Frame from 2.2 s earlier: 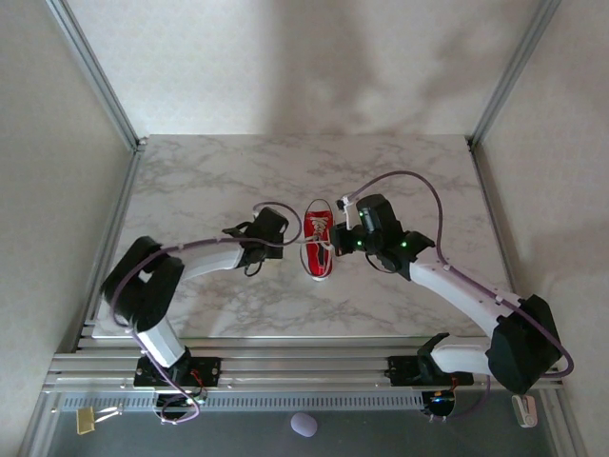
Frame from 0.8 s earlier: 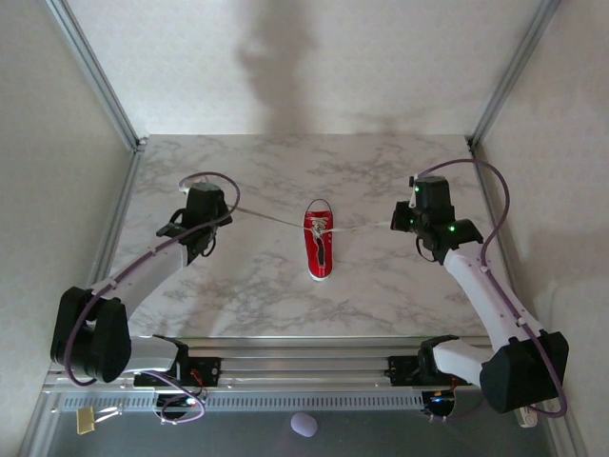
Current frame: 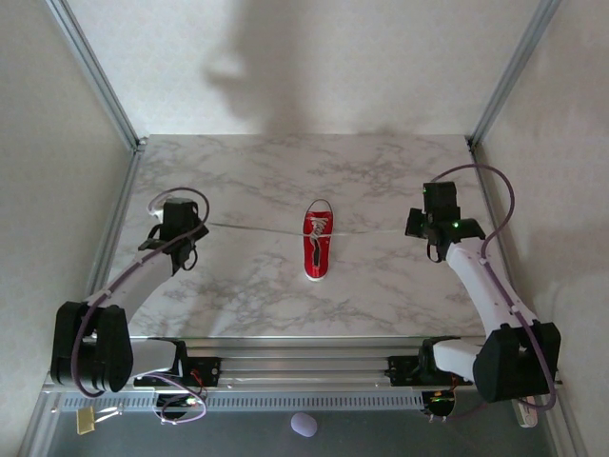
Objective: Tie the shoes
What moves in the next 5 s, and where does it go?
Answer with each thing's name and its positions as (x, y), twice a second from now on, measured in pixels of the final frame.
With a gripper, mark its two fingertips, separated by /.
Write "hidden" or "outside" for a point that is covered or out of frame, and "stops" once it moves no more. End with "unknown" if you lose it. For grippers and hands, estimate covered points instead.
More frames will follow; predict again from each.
robot's left gripper: (188, 225)/(188, 225) (188, 242)/(188, 242) (183, 243)/(183, 243) (183, 245)/(183, 245) (185, 251)/(185, 251) (191, 247)/(191, 247) (185, 236)/(185, 236) (184, 247)/(196, 236) (260, 205)/(287, 207) (313, 215)/(335, 233) (325, 226)/(336, 236)
robot's right gripper: (422, 221)/(422, 221) (434, 232)/(434, 232) (435, 237)/(435, 237) (437, 229)/(437, 229) (439, 224)/(439, 224) (450, 217)/(450, 217) (449, 222)/(449, 222) (427, 210)/(427, 210) (389, 190)/(389, 190) (378, 169)/(378, 169) (376, 165)/(376, 165)

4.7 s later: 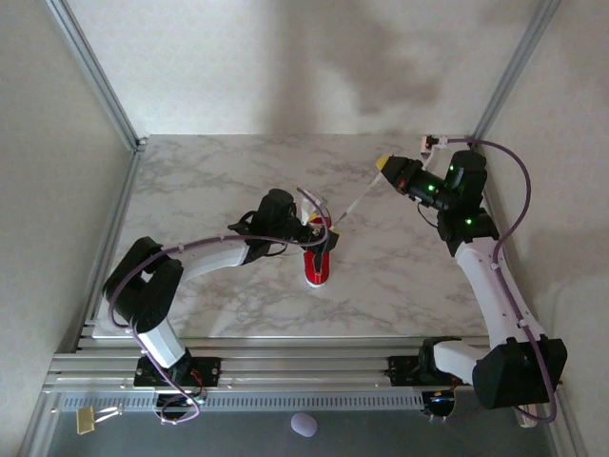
white shoelace: (317, 233) (317, 235) (312, 243) (313, 238) (315, 234) (315, 234) (311, 242) stops
robot's left gripper: (317, 217)/(338, 235) (328, 228)/(332, 231) (318, 228)/(326, 233) (319, 223)/(335, 237) (322, 225)/(337, 237) (329, 233)/(331, 234) (327, 233)/(327, 233) (325, 234)/(325, 234) (320, 231)/(320, 231) (312, 234)/(312, 234) (304, 232)/(316, 228)
robot's right gripper: (378, 163)/(378, 163) (382, 171)/(382, 171) (379, 230)/(379, 230) (383, 180)/(383, 180) (374, 168)/(374, 168) (374, 164)/(374, 164) (382, 238)/(382, 238) (356, 259)/(356, 259) (353, 238)/(371, 238) (341, 248)/(358, 244) (340, 249)/(357, 245)

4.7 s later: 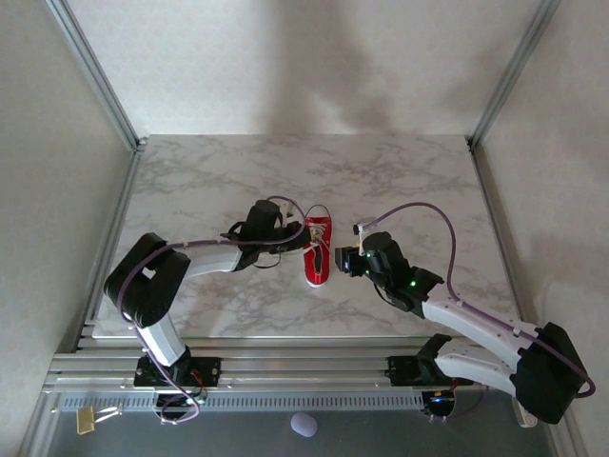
white shoelace: (307, 244) (307, 243) (307, 243) (306, 243) (306, 243) (306, 243) (309, 240) (312, 237) (316, 235) stops
robot's left gripper: (310, 235)/(312, 234) (299, 229)/(317, 223) (219, 218)/(240, 205) (204, 245)/(218, 233) (208, 250)/(223, 238) (210, 248)/(219, 242) (235, 216)/(235, 216) (295, 174)/(295, 174) (332, 183)/(332, 183) (354, 198)/(354, 198) (355, 219)/(355, 219)
robot's right gripper: (339, 249)/(356, 245) (342, 247)/(359, 243) (302, 248)/(317, 238) (292, 228)/(309, 223) (336, 244)/(353, 241) (345, 250)/(362, 248) (357, 244)/(375, 244) (367, 241)/(384, 243) (373, 240)/(389, 244) (385, 221)/(399, 233) (379, 202)/(384, 214)

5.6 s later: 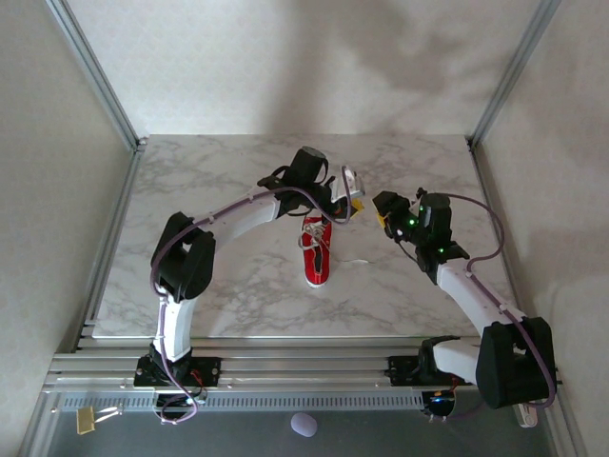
robot's left gripper: (362, 210)/(362, 210) (362, 211)/(362, 211) (362, 210)/(362, 210) (359, 199)/(363, 219) (320, 163)/(340, 184) (285, 194)/(312, 195) (260, 215)/(285, 207) (244, 215)/(270, 206) (222, 221)/(248, 208) (220, 230)/(245, 215) (230, 233)/(254, 220)
robot's right gripper: (373, 199)/(377, 211) (362, 200)/(364, 209) (364, 205)/(364, 205) (367, 207)/(367, 207) (385, 210)/(385, 210) (378, 223)/(378, 223) (343, 251)/(343, 251) (317, 269)/(317, 269) (283, 251)/(283, 251) (277, 236)/(277, 236) (272, 228)/(284, 222)

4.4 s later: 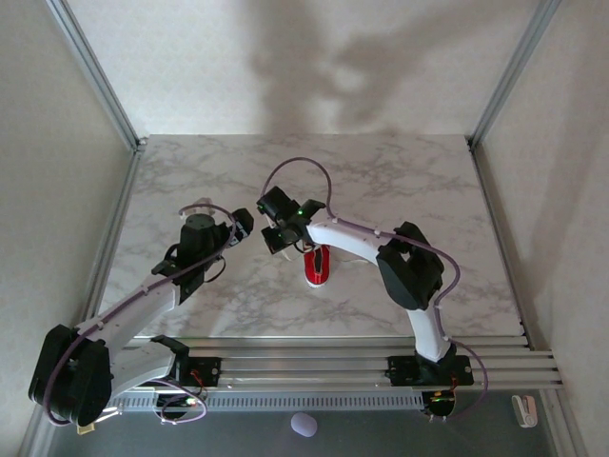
robot's left gripper: (219, 228)/(244, 213) (228, 231)/(253, 218) (248, 241)/(269, 232) (254, 248)/(274, 239) (255, 256)/(276, 247) (263, 253)/(279, 245) (263, 252)/(279, 246) (264, 253)/(276, 250) (274, 246)/(277, 245) (287, 234)/(287, 234) (296, 223)/(296, 223)
robot's right gripper: (276, 239)/(276, 239) (277, 229)/(286, 224) (284, 217)/(300, 210) (304, 229)/(319, 222) (307, 227)/(309, 226) (310, 230)/(310, 230) (311, 230)/(311, 230) (313, 233)/(313, 233) (317, 238)/(317, 238) stops

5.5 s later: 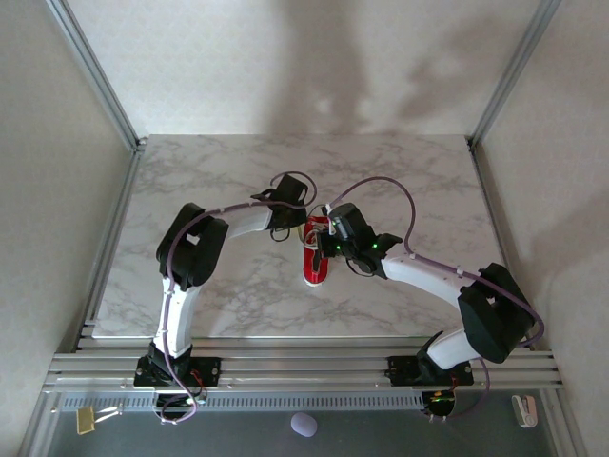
robot's left gripper: (297, 217)/(297, 217) (281, 222)/(298, 216) (288, 225)/(299, 221) (303, 240)/(312, 237) (310, 238)/(312, 237) (305, 234)/(305, 234) (297, 251)/(297, 251) (300, 258)/(304, 255) (286, 252)/(306, 243) (281, 239)/(295, 234) (285, 262)/(286, 261)

